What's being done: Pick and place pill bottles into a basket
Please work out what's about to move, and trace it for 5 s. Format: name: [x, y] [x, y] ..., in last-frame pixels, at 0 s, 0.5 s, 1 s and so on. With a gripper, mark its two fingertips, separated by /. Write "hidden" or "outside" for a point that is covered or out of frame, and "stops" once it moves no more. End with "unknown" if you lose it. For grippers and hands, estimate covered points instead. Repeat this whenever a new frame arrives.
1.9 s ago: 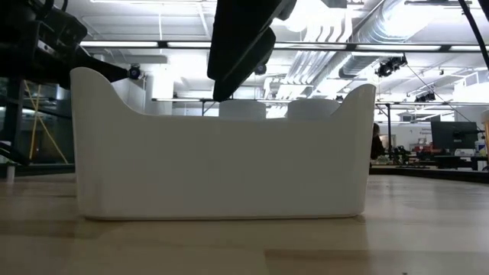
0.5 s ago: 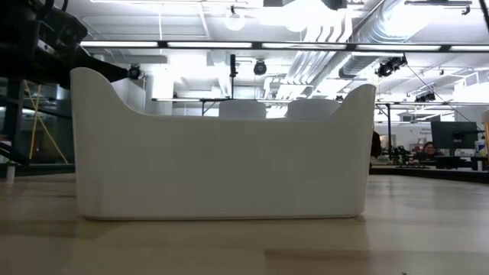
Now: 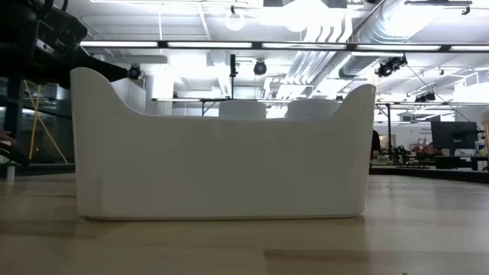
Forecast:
amber pill bottle with white cap: [487, 149] [487, 149] [487, 149] [487, 149] [487, 149] [487, 149] [487, 149] [487, 147] [477, 93] [388, 10] [263, 23]
robot's right gripper: outside/[374, 1] outside/[452, 73] outside/[459, 87] outside/[478, 119] outside outside/[473, 159] outside/[487, 171] outside outside outside outside/[249, 17]

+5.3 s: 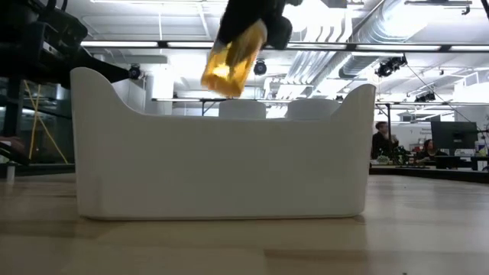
amber pill bottle with white cap: [235, 56] [234, 104] [233, 111] [234, 122] [234, 128] hidden hidden hidden hidden hidden hidden
robot's left gripper: [129, 75]/[128, 74] [130, 75]/[129, 74] [130, 75]/[129, 74] [130, 75]/[129, 74] [130, 75]/[129, 74] [130, 75]/[129, 74] [130, 75]/[129, 74] [131, 76]/[131, 75] [133, 77]/[133, 76] [134, 78]/[134, 71] [135, 74]/[134, 63]
robot's right gripper: [221, 39]/[227, 61] [217, 100]/[223, 113] [216, 110]/[222, 120] [217, 132]/[222, 140] [218, 133]/[224, 142] [182, 45]/[196, 67] outside [330, 15]/[330, 16] [357, 46]/[357, 46] [363, 55]/[363, 55] [364, 57]/[364, 61]

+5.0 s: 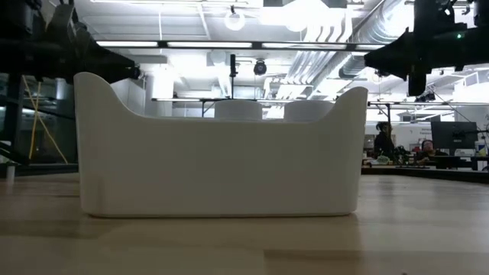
robot's left gripper: [135, 74]/[134, 63] [144, 71]/[140, 52] [161, 76]/[155, 58] [167, 110]/[156, 83] [159, 133]/[140, 114] [162, 134]/[146, 121] [168, 149]/[148, 144] [167, 166]/[147, 165] [167, 166]/[151, 166] [164, 166]/[153, 165] [165, 166]/[156, 165]
robot's right gripper: [364, 57]/[364, 61] [364, 63]/[364, 64] [365, 68]/[365, 68] [365, 70]/[365, 70] [365, 77]/[365, 77] [365, 78]/[365, 78] [365, 81]/[365, 81] stops

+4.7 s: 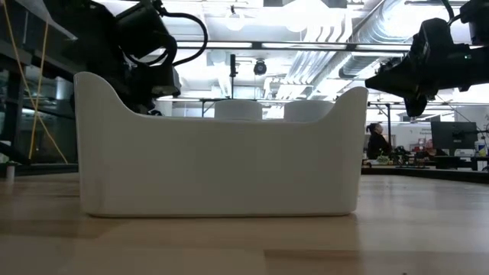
amber pill bottle with white cap: hidden hidden [187, 109] [190, 70] [181, 68] [179, 94] [178, 114] [176, 131] [173, 154] stops
robot's left gripper: [165, 166]/[154, 165] [170, 160]/[162, 159] [199, 112]/[192, 105] [199, 81]/[189, 67] [183, 90]/[166, 74] [180, 130]/[163, 123] [186, 126]/[169, 119] [187, 128]/[163, 118] [191, 118]/[167, 105] [152, 79]/[121, 51] [40, 62]/outside
robot's right gripper: [365, 84]/[365, 84] [365, 84]/[365, 84] [365, 84]/[365, 84] [365, 85]/[365, 85] [365, 88]/[365, 88] [366, 90]/[366, 90] [366, 92]/[366, 92] stops

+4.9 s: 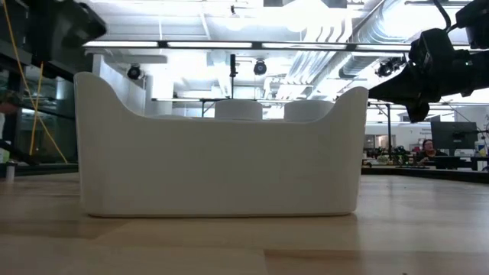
white pill bottle: hidden hidden hidden hidden hidden [61, 55] [141, 17] [147, 69] [148, 108] [157, 108] [161, 138]
robot's left gripper: [55, 64]/outside [2, 105]/outside [16, 149]/outside [10, 168]/outside [5, 157]/outside [107, 75]/[60, 56] [170, 35]/[134, 5] [175, 91]/[132, 76] [184, 123]/[141, 117] [190, 121]/[142, 110] [199, 123]/[139, 111]

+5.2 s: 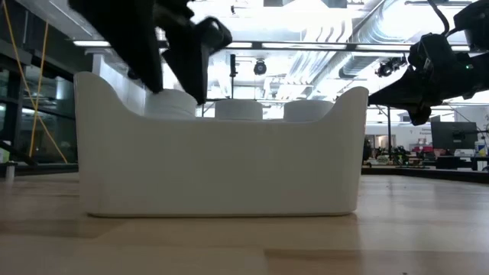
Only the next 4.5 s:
robot's left gripper: [203, 104]/[157, 90] [234, 13]/outside outside [178, 32]/[177, 31] [145, 64]/[144, 63] [140, 76]/[139, 75] [127, 72]/[126, 71] [122, 71]/[121, 70] stops
robot's right gripper: [368, 101]/[368, 101] [368, 101]/[368, 101] [367, 99]/[367, 99] [366, 91]/[366, 91] [367, 75]/[367, 75] [369, 73]/[369, 73] [369, 74]/[369, 74] [369, 66]/[369, 66] [369, 71]/[369, 71] [369, 72]/[369, 72]

